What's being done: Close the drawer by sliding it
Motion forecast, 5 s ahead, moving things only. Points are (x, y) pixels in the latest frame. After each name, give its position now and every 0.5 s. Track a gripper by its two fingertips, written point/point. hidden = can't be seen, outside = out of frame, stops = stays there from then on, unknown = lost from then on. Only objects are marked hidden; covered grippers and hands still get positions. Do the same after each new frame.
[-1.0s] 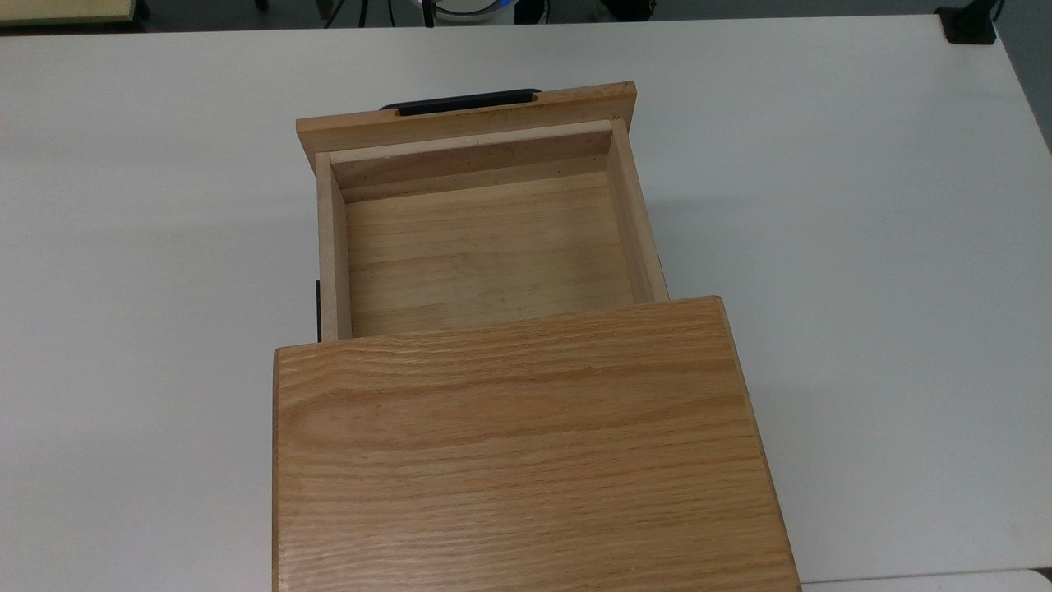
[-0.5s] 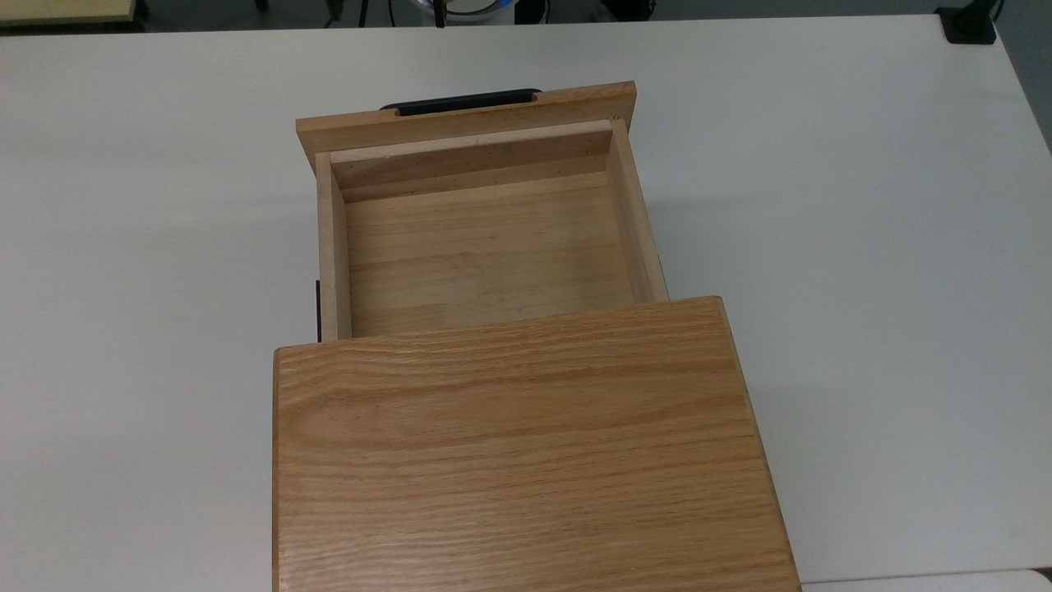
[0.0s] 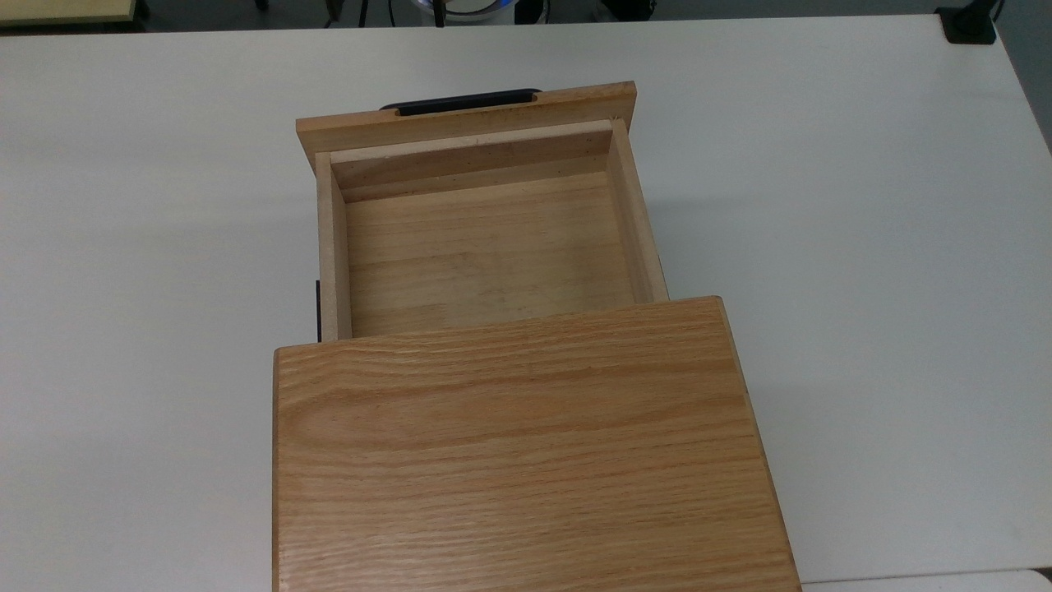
wooden drawer with black handle: (488, 235) (488, 235) (488, 235) (490, 252) (496, 298) (504, 355) (510, 405) (516, 448) stops
gripper: (343, 17)/(438, 22) (361, 41)/(452, 29) (438, 77)/(475, 72) (475, 121)/(476, 121) (477, 165)/(478, 166) (479, 222)/(480, 222) (470, 265)/(470, 265) (457, 310)/(458, 310) (432, 312)/(433, 313) (417, 175)/(417, 175) (436, 40)/(437, 40)

